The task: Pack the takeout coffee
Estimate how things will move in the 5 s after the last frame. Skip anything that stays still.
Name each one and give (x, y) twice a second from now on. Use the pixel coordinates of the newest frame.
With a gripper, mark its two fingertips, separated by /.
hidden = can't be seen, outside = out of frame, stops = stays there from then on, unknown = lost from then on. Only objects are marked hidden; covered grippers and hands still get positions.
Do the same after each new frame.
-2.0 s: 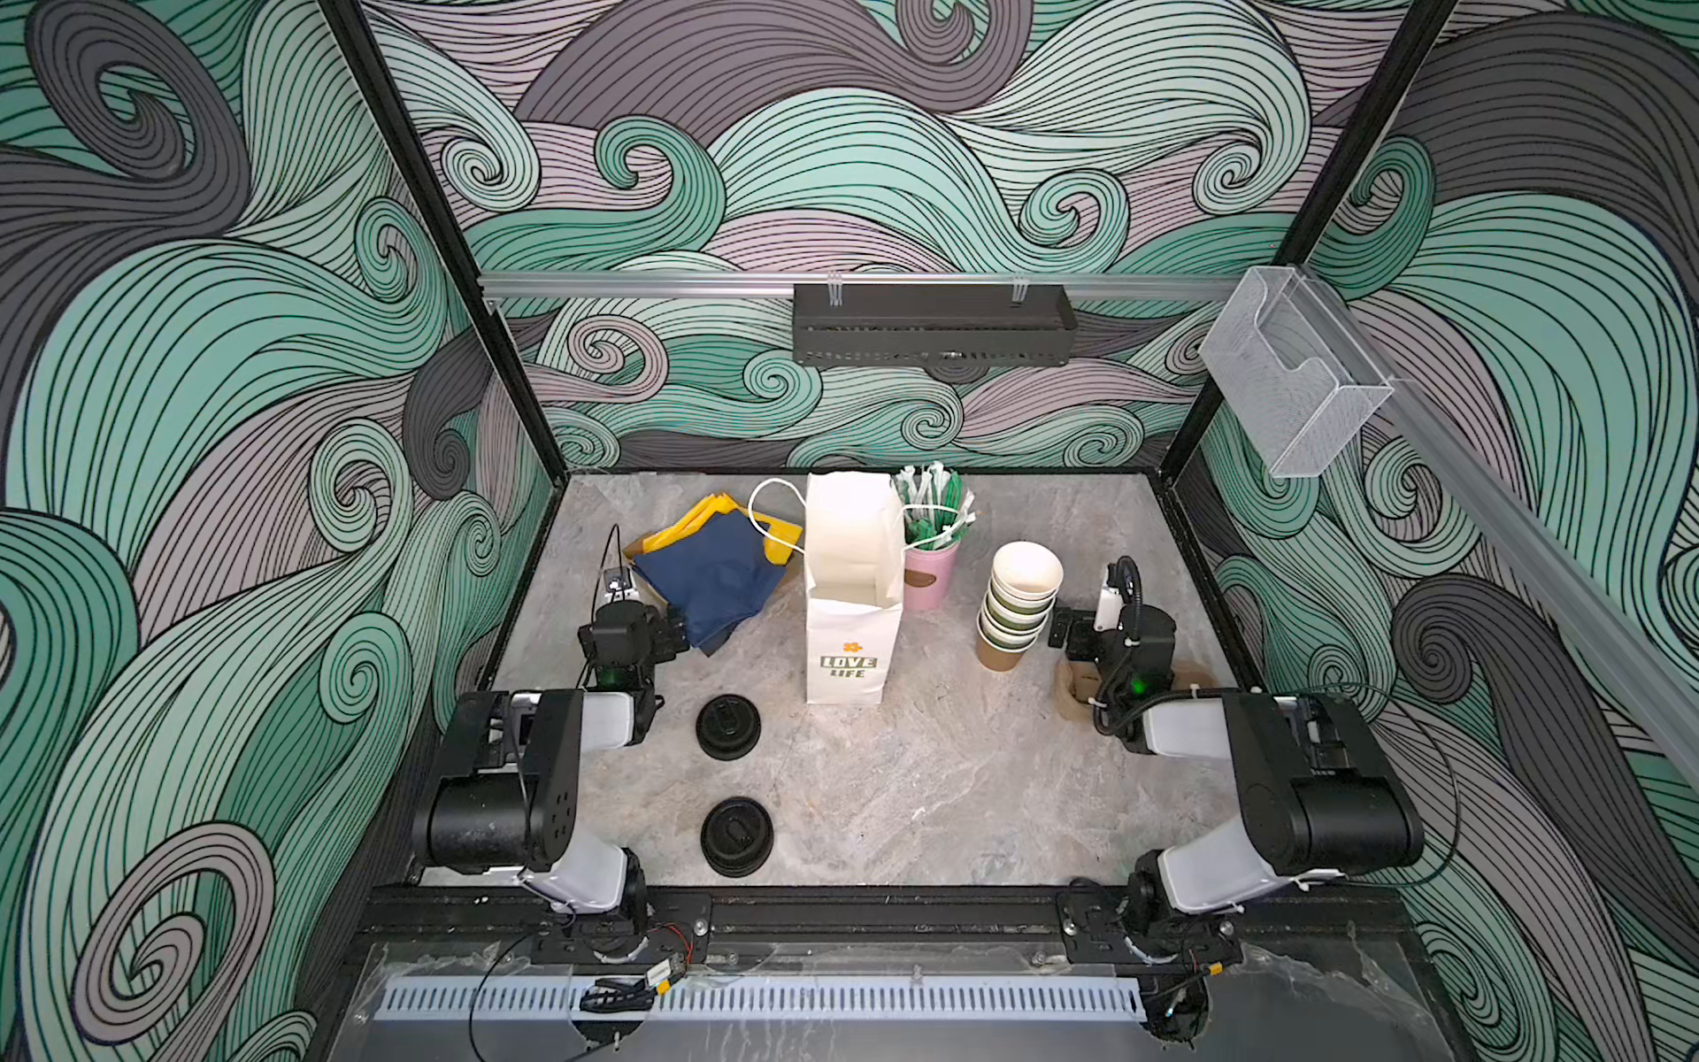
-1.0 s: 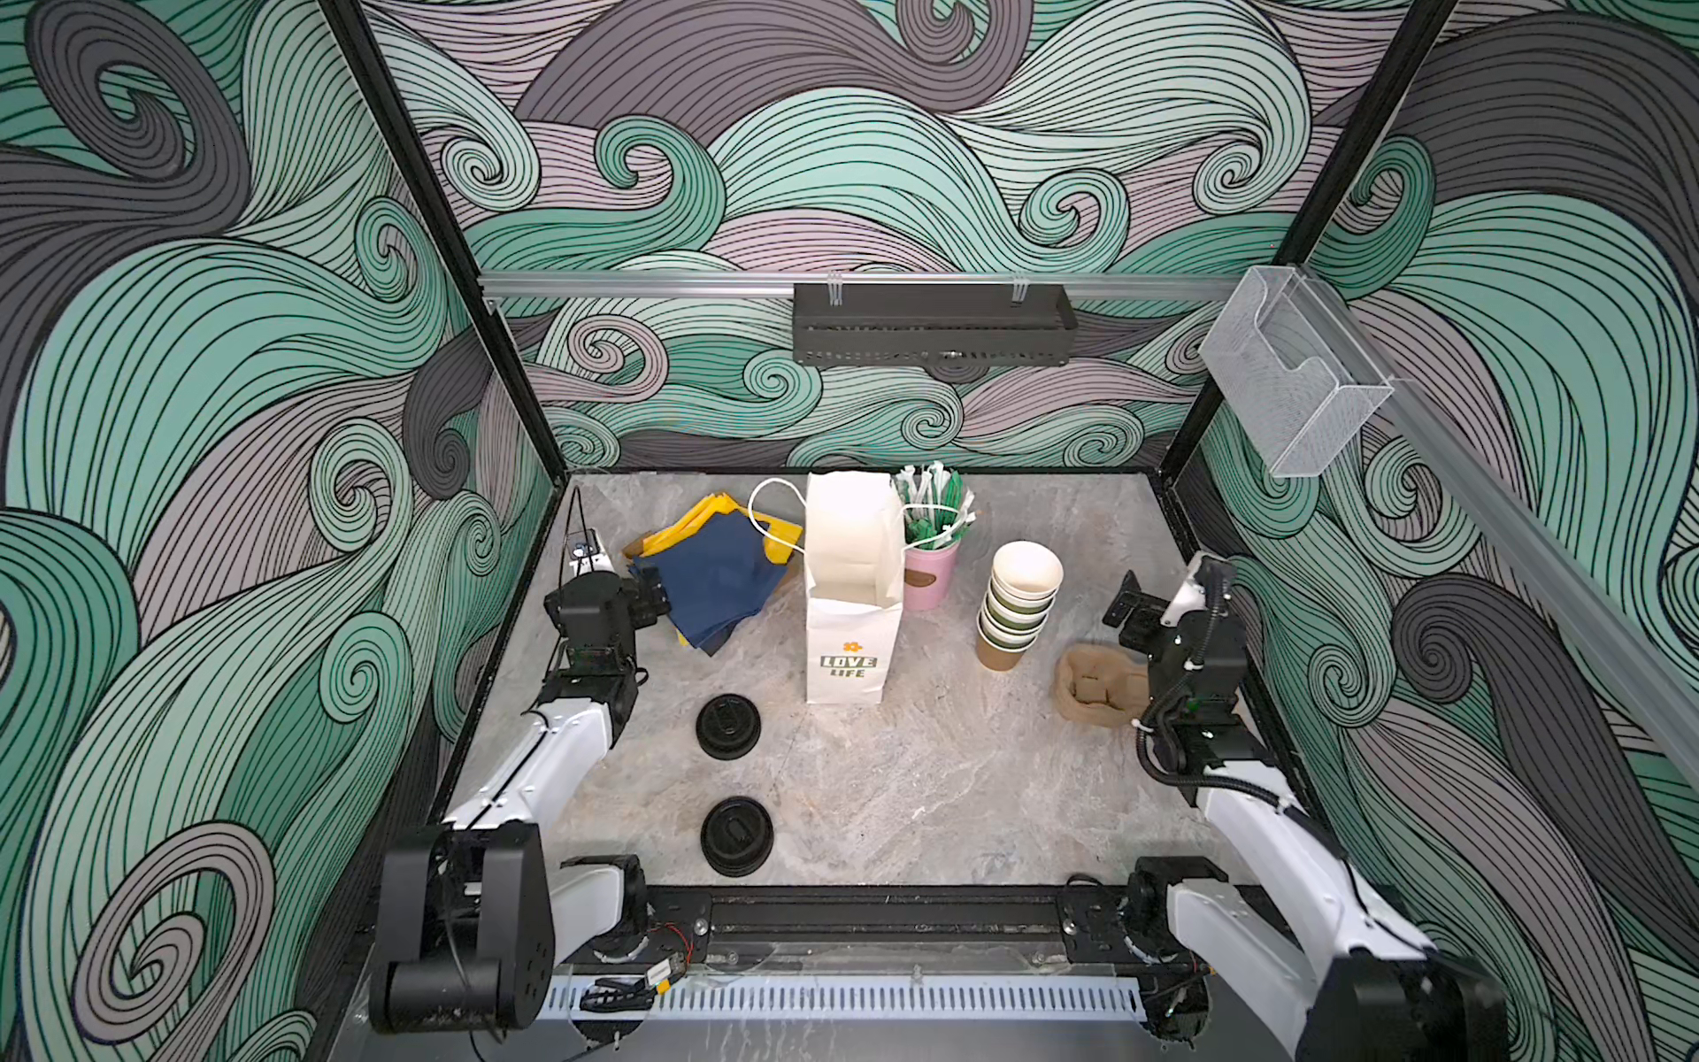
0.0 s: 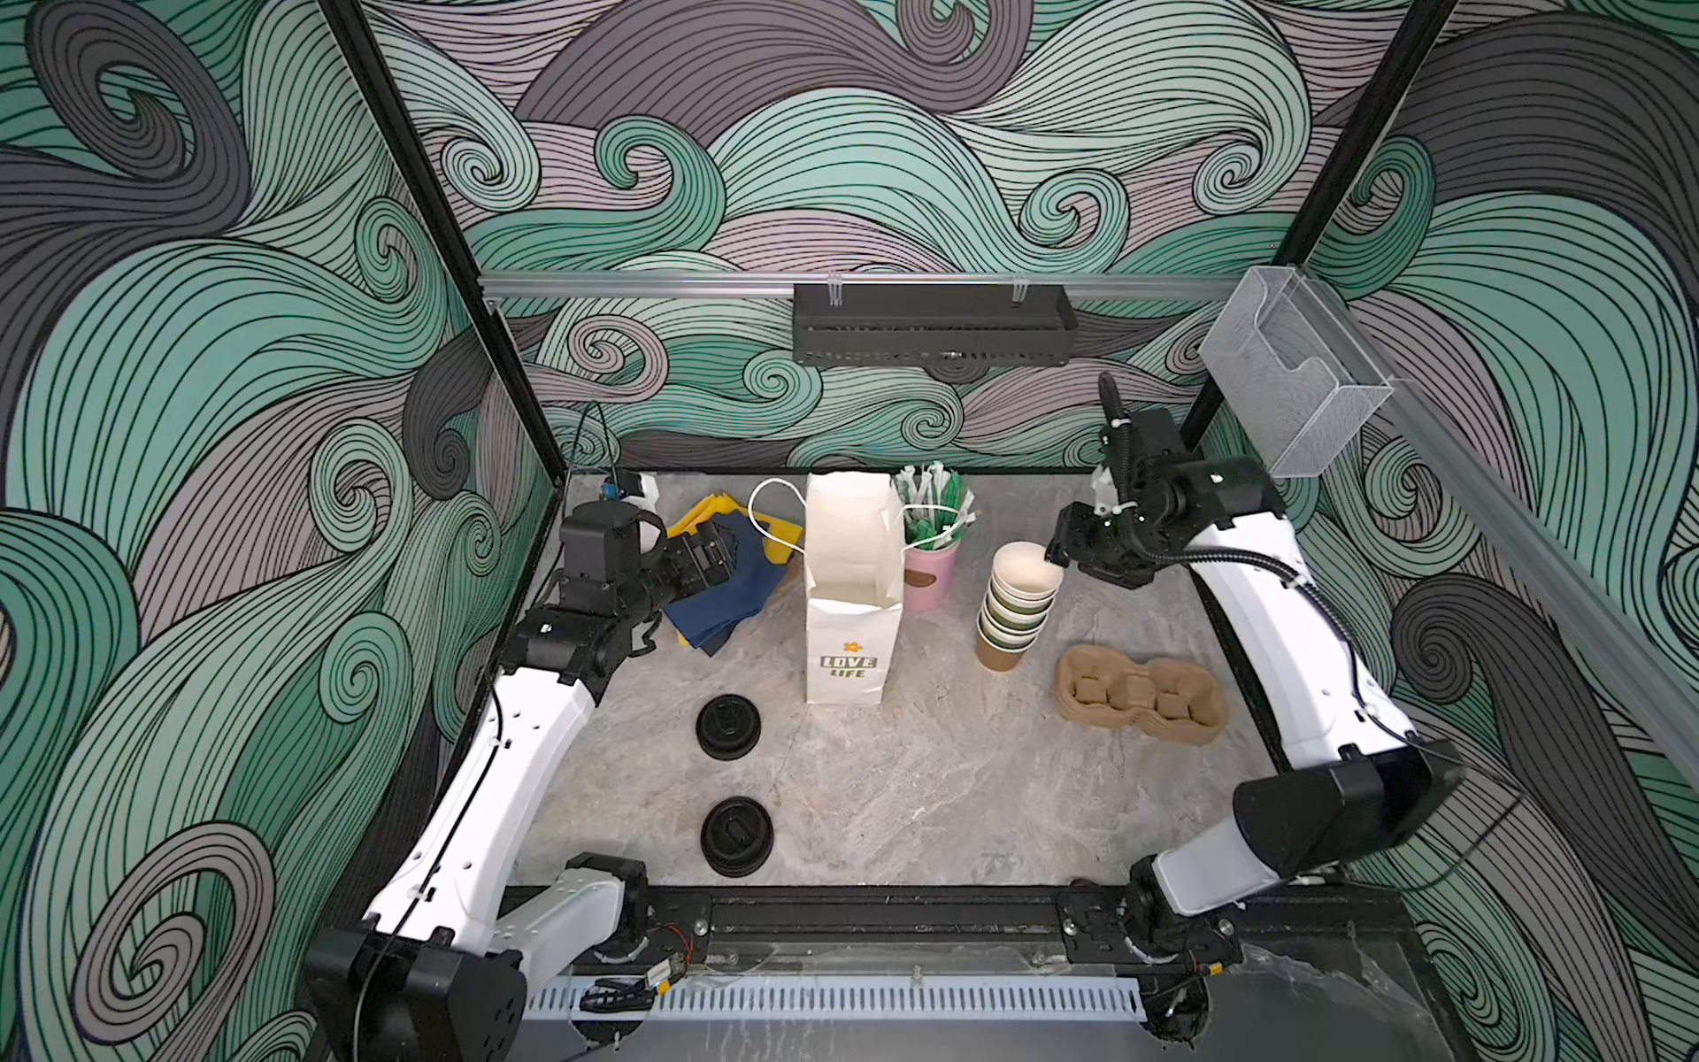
green paper cup: (1022, 579) (1022, 579) (1022, 579) (1022, 575) (1033, 564) (1050, 549) (1051, 560) (984, 670) (927, 738) stops
robot's left gripper: (679, 556)/(736, 533) (689, 559)/(744, 535) (689, 558)/(744, 535) (689, 558)/(744, 534) (688, 557)/(743, 533) (687, 549)/(742, 526) (679, 555)/(734, 528) (680, 652)/(728, 610) (679, 672)/(726, 629) stops
robot's right gripper: (1050, 557)/(1091, 571) (1046, 566)/(1068, 569) (1049, 567)/(1061, 569) (1055, 568)/(1056, 568) (1062, 564)/(1063, 564) (1092, 556)/(1093, 556) (1118, 533)/(1119, 534) (1023, 678)/(1024, 678) (962, 724)/(963, 724) (951, 728)/(952, 728) (944, 730)/(964, 728)

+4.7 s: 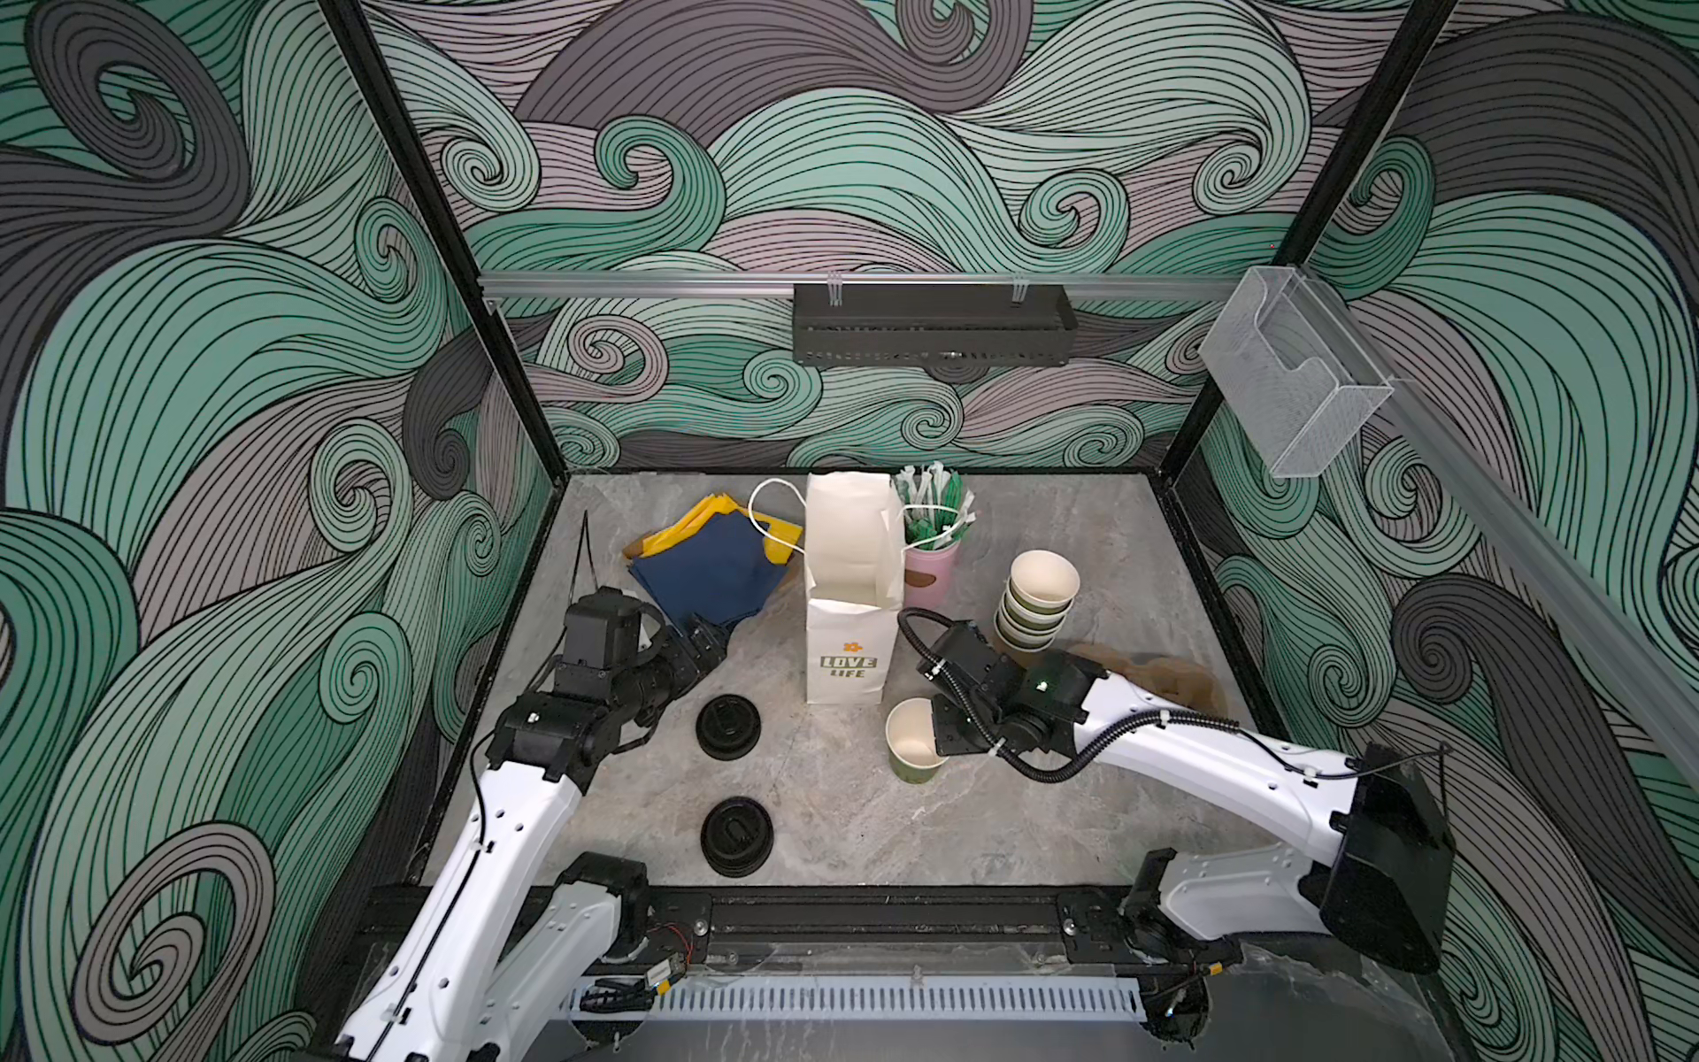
black cup lid: (735, 834) (735, 834) (735, 834) (735, 834) (735, 834) hidden hidden hidden (735, 820) (790, 793) (906, 752)
robot's left gripper: (679, 677)/(726, 633) (683, 683)/(733, 643) (680, 766)/(738, 730) (671, 812)/(735, 774) (575, 714)/(624, 650) (525, 723)/(564, 649) (519, 724)/(561, 649) (526, 726)/(567, 652) (553, 717)/(592, 649) (597, 694)/(632, 638) (675, 701)/(717, 660)
robot's right gripper: (951, 729)/(952, 729) (945, 728)/(974, 725) (965, 687)/(1003, 687) (941, 709)/(978, 701) (773, 829)/(817, 787) (725, 861)/(773, 814) (718, 850)/(763, 808) (724, 842)/(764, 806) (722, 826)/(765, 789) (793, 813)/(838, 776) (921, 754)/(966, 722)

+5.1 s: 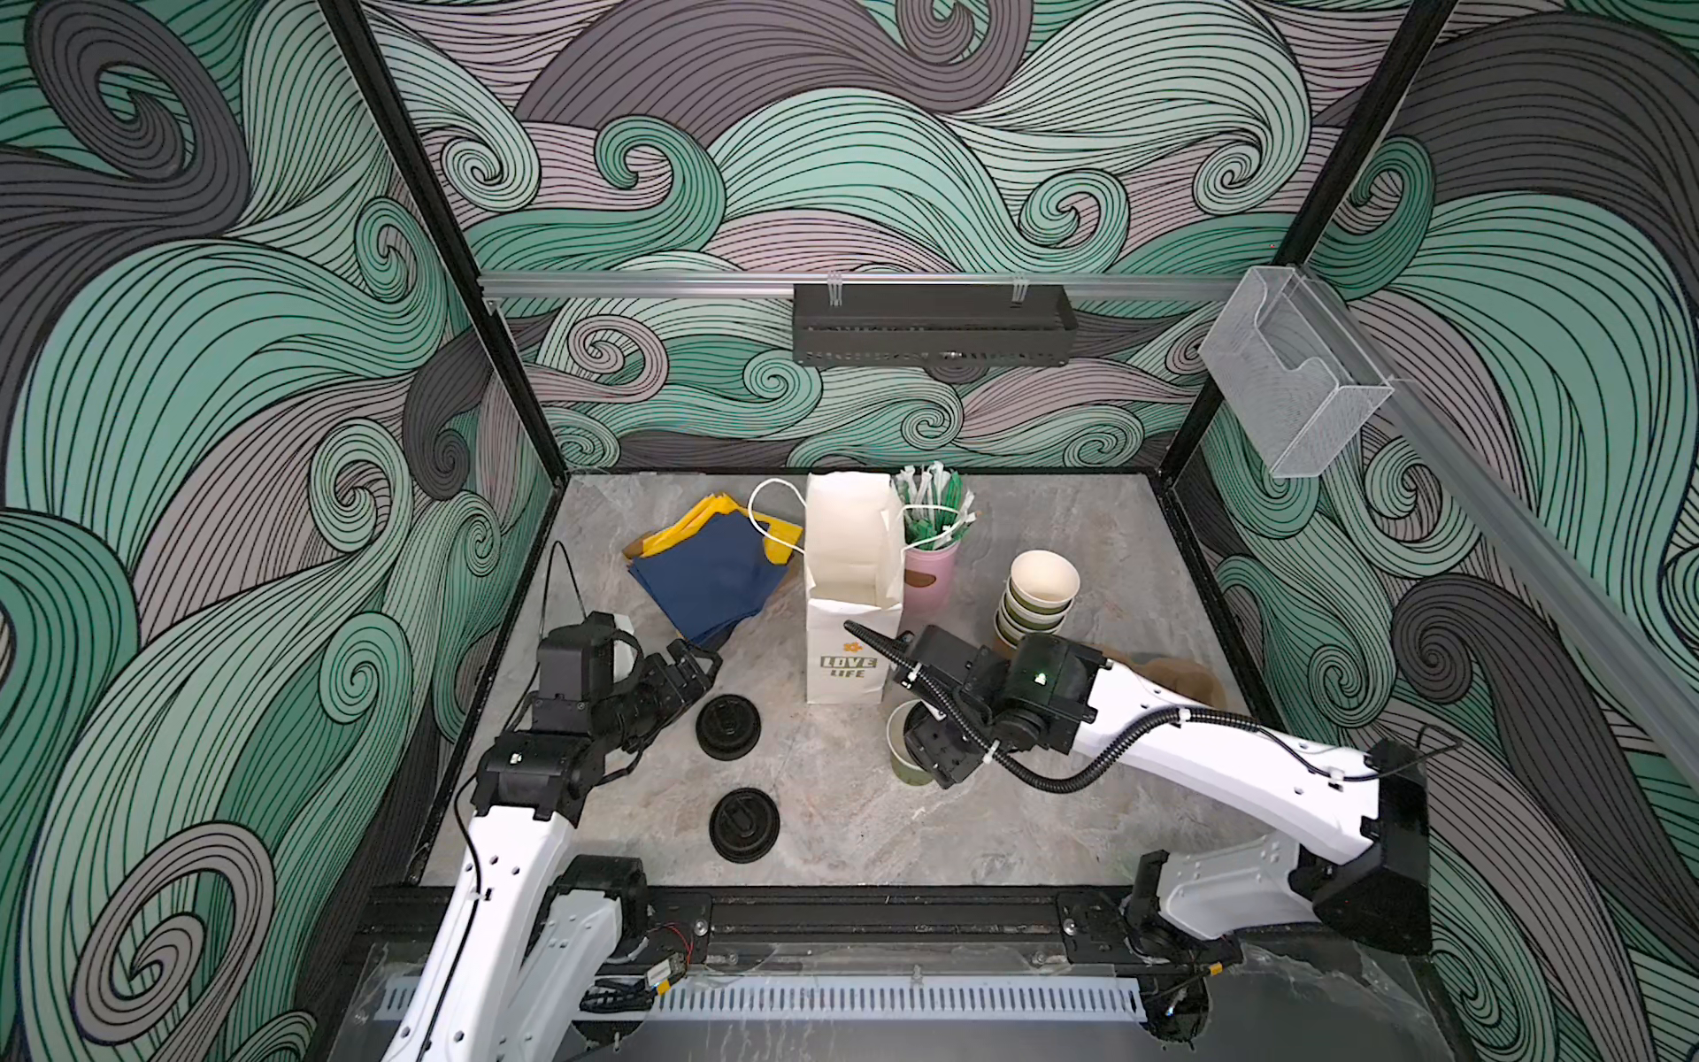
green paper cup: (921, 741) (921, 741) (921, 741) (921, 741) (921, 741) (921, 741) (921, 741) (921, 741) (921, 741) (908, 761) (899, 774)
black cup lid: (937, 741) (934, 737) (927, 732) (921, 730) (921, 730) (921, 732) (921, 735) (924, 733) (921, 735) (908, 756) (899, 768)
robot's left gripper: (677, 699)/(720, 658) (677, 696)/(720, 656) (675, 696)/(718, 656) (676, 701)/(719, 661) (676, 701)/(719, 661) (675, 702)/(719, 662) (675, 702)/(719, 662) (675, 703)/(720, 662) (680, 704)/(724, 664) (711, 731)/(755, 693) (804, 792)/(840, 768)
robot's right gripper: (923, 756)/(964, 720) (935, 756)/(954, 706) (923, 751)/(935, 702) (921, 754)/(930, 705) (923, 755)/(933, 706) (923, 756)/(933, 708) (922, 758)/(932, 710) (925, 754)/(935, 706) (922, 758)/(933, 712) (907, 783)/(916, 735) (898, 796)/(907, 746)

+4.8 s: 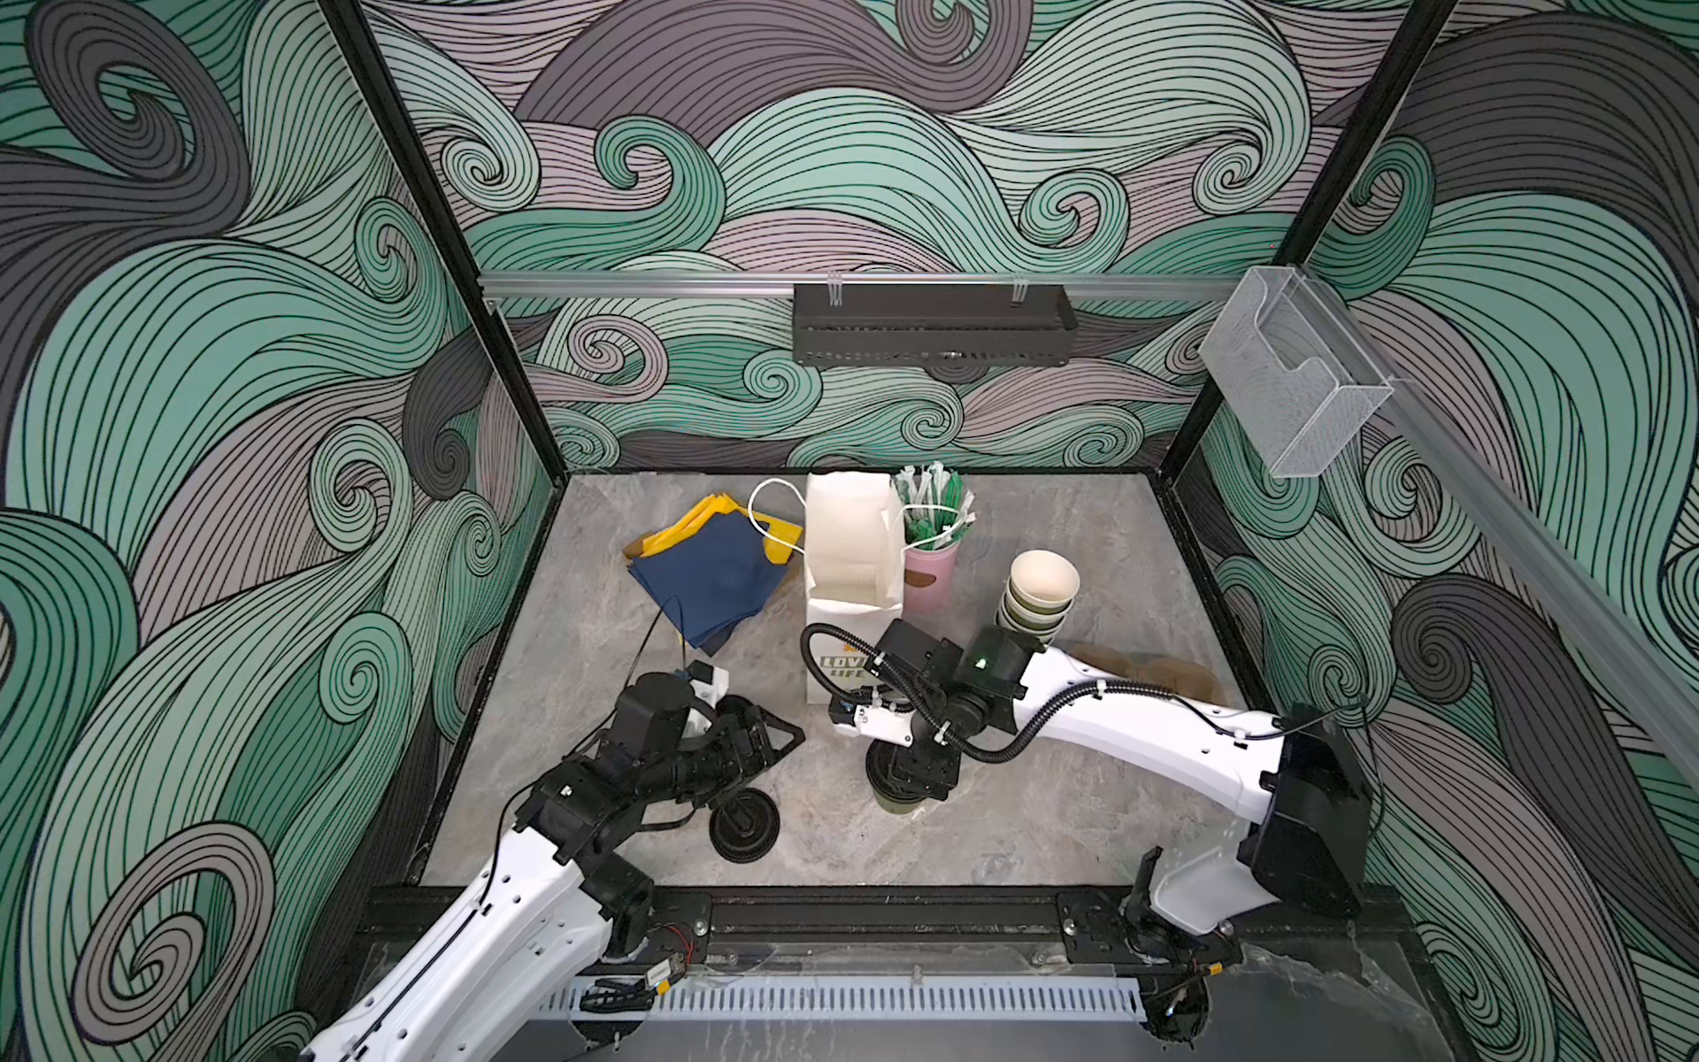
robot's left gripper: (763, 766)/(802, 735) (842, 788)/(871, 769) (858, 785)/(883, 769) (861, 779)/(881, 765) stops
robot's right gripper: (901, 793)/(910, 744) (898, 798)/(906, 747) (897, 798)/(907, 747) (899, 802)/(911, 745) (912, 752)/(943, 704) (946, 780)/(978, 776) (932, 792)/(953, 789) (931, 795)/(951, 793) (940, 768)/(961, 768) (918, 752)/(946, 758) (916, 750)/(937, 756)

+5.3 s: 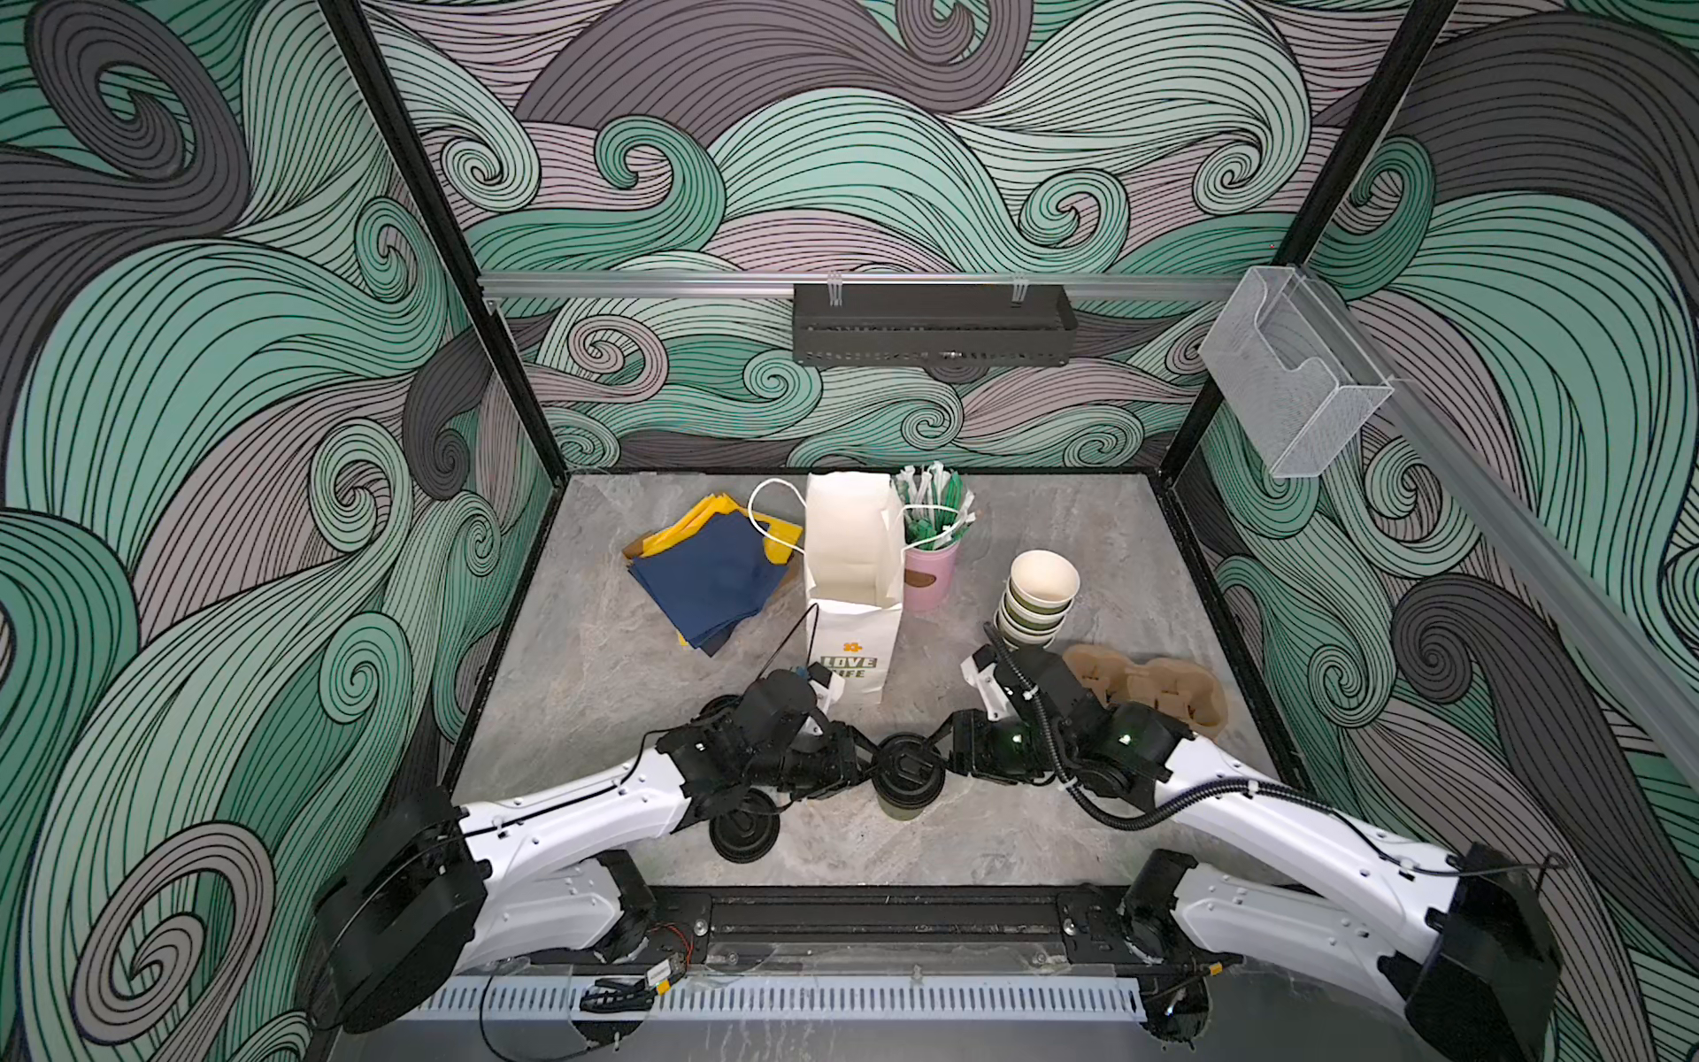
robot's right gripper: (922, 751)/(948, 758) (944, 756)/(960, 763) (932, 748)/(941, 752) (929, 747)/(934, 749) (944, 757)/(963, 763) (949, 799)/(964, 800) (937, 800)/(949, 801) (934, 804)/(944, 804) (933, 804)/(946, 804) (944, 787)/(953, 788) (942, 786)/(947, 787)

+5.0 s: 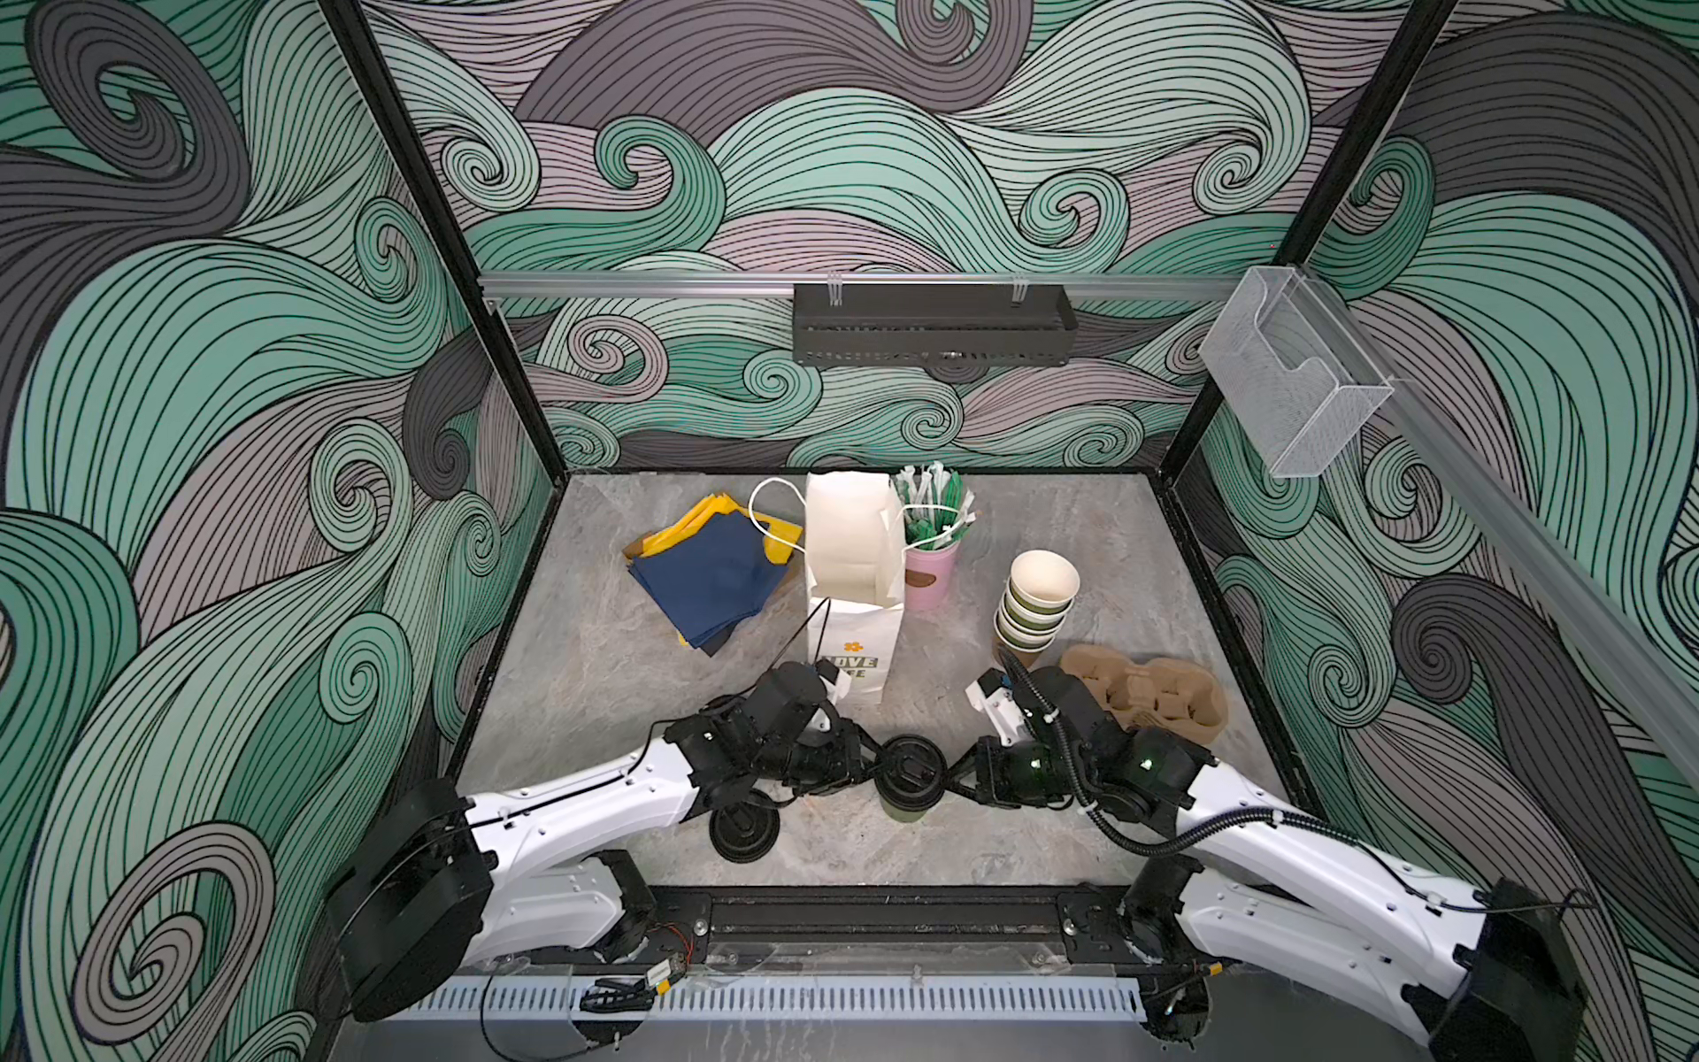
robot's left gripper: (874, 773)/(891, 767) (871, 776)/(888, 770) (873, 773)/(891, 766) (865, 773)/(892, 765) (857, 766)/(896, 758) (753, 756)/(788, 745) (732, 731)/(772, 717) (742, 719)/(782, 705) stops
robot's right gripper: (942, 786)/(947, 787) (938, 779)/(940, 779) (939, 766)/(956, 768) (935, 763)/(959, 765) (939, 764)/(965, 767) (1020, 720)/(1055, 727) (1053, 600)/(1092, 607) (1065, 581)/(1097, 588) (1065, 580)/(1079, 583) (1073, 580)/(1074, 581) (1084, 564)/(1085, 565)

